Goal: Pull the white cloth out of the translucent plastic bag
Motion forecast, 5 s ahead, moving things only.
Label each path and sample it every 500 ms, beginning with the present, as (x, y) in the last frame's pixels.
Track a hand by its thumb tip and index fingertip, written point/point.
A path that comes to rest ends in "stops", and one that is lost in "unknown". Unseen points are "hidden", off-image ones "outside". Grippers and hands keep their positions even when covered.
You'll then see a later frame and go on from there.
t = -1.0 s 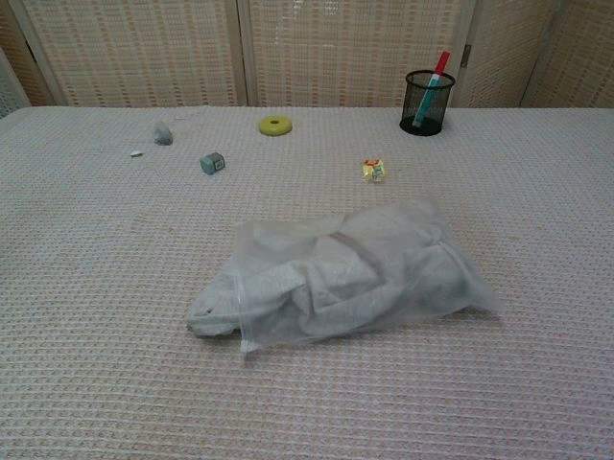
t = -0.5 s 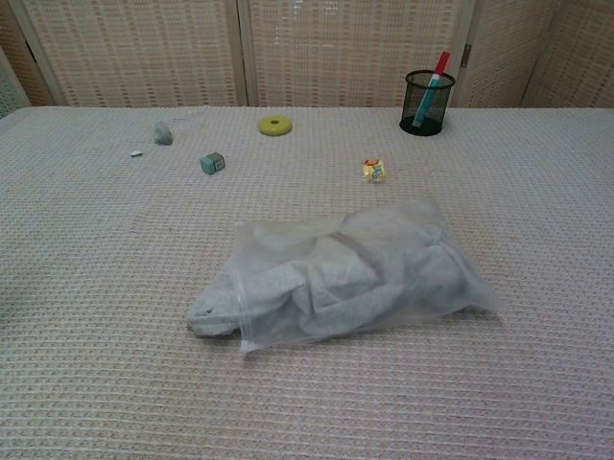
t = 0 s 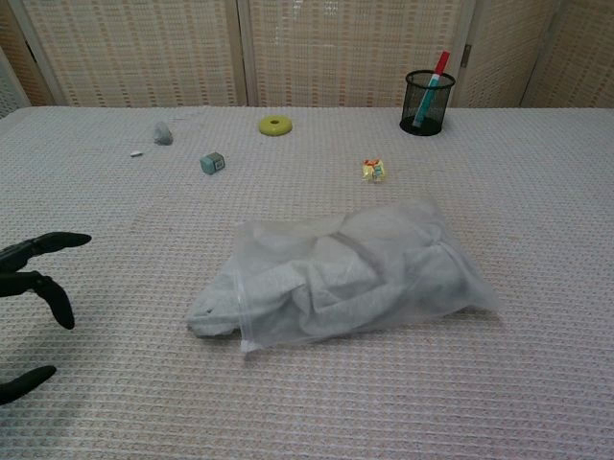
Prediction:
translucent plastic bag: (356, 273) (356, 273) (356, 273) (356, 273) (356, 273) (356, 273) (356, 274) (357, 274) (355, 273) (353, 272) (390, 267)
left robot hand: (55, 369)/(71, 327) (158, 347)/(167, 296) (203, 356)/(211, 306) (225, 342)/(230, 298) (228, 324)/(225, 312) (229, 328)/(225, 316) (229, 333)/(225, 321) (219, 319)/(216, 308) (213, 311)/(209, 300) (210, 309)/(207, 298) (180, 283)/(177, 274)
right robot hand: outside outside outside outside outside outside (568, 318)/(548, 277) (514, 309)/(507, 281) (490, 315)/(487, 288) (481, 299)/(493, 291) (519, 270)/(535, 267)

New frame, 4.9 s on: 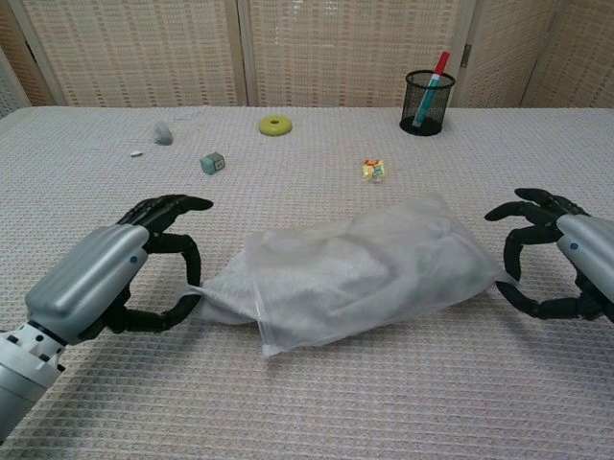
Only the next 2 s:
white cloth garment: (348, 275) (336, 257) (278, 272) (270, 275) (265, 276)
translucent plastic bag: (369, 273) (470, 244) (542, 233) (542, 250) (542, 261)
left robot hand: (198, 295)/(194, 286) (111, 237)/(107, 227) (41, 230)/(37, 222) outside outside
right robot hand: (498, 282)/(515, 280) (602, 225)/(612, 216) outside outside outside

